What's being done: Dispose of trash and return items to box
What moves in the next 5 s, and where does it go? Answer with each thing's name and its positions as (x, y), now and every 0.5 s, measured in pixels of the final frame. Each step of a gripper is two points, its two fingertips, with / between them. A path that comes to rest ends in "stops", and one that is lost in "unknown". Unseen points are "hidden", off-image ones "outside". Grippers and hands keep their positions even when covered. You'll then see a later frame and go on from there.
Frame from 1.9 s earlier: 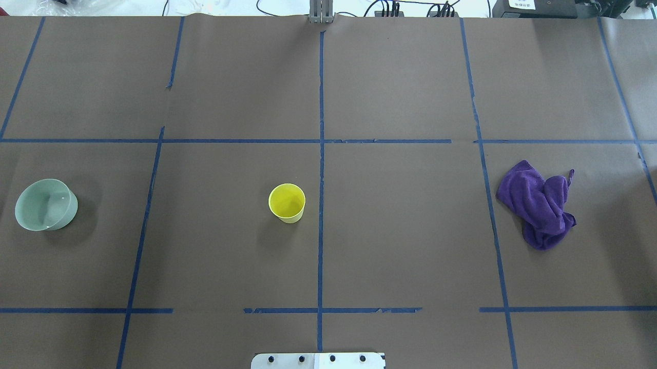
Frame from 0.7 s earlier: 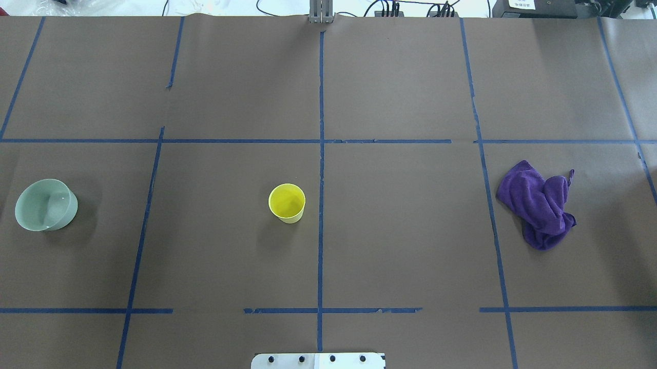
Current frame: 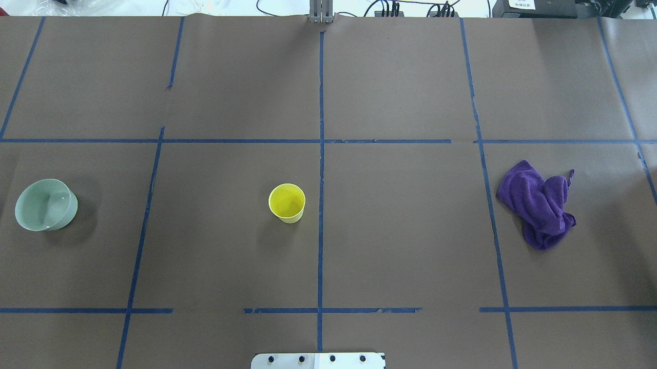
yellow plastic cup: (287, 203) (287, 203) (287, 203) (287, 203) (287, 203) (288, 201) (268, 164) (168, 107) (50, 89) hidden hidden
robot's left gripper: outside (109, 90)/(144, 90) (206, 147)/(247, 136) (244, 192)/(272, 179) (255, 207)/(276, 197) (272, 212)/(279, 209) (252, 173)/(253, 173) (153, 105)/(154, 105) outside outside outside

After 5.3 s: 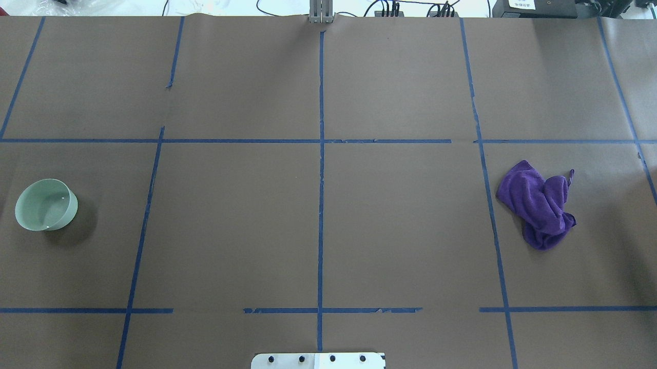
purple cloth: (537, 204) (537, 204) (537, 204) (537, 204) (537, 204) (537, 204) (537, 204) (537, 204) (537, 204) (541, 203) (589, 190)
robot's right gripper: outside outside outside outside outside (654, 132)/outside (599, 170)/(636, 161) (568, 214)/(606, 207) (544, 216)/(575, 212) (561, 215)/(565, 214) (615, 183)/(617, 183)

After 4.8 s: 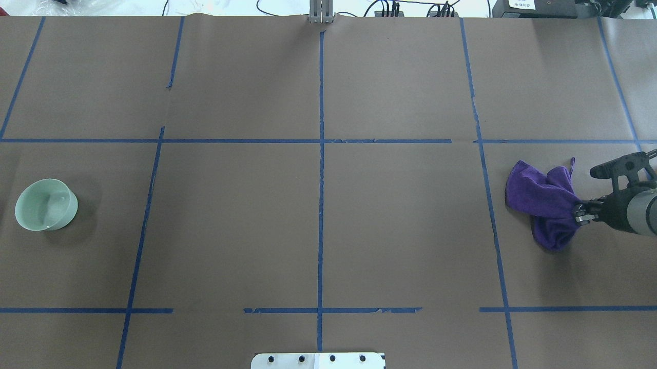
purple cloth: (545, 202) (635, 177) hidden hidden hidden hidden hidden hidden hidden hidden hidden
pale green bowl: (46, 205) (46, 205) (46, 205) (46, 205) (46, 205) (46, 205) (46, 205) (30, 203) (14, 202) (3, 201) hidden
robot's left gripper: outside outside outside outside outside outside/(22, 172) (8, 197)/(29, 198) (24, 206)/(25, 206) (27, 213)/(28, 214) outside outside
robot's right gripper: (577, 205)/(579, 204) outside outside outside outside (655, 131)/outside stops

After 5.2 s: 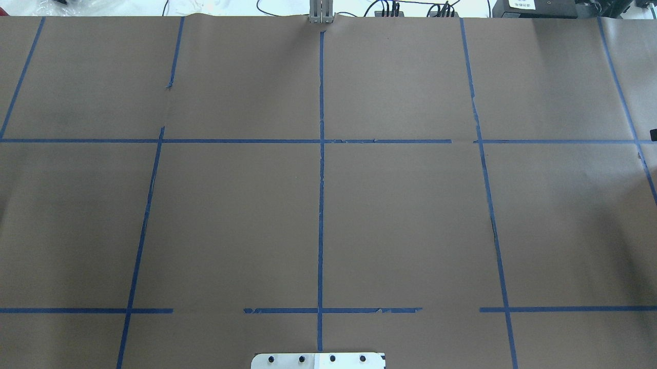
robot's right gripper: (654, 133)/outside (654, 134)/outside (654, 135)/outside (653, 135)/outside (652, 135)/outside outside outside outside outside outside outside

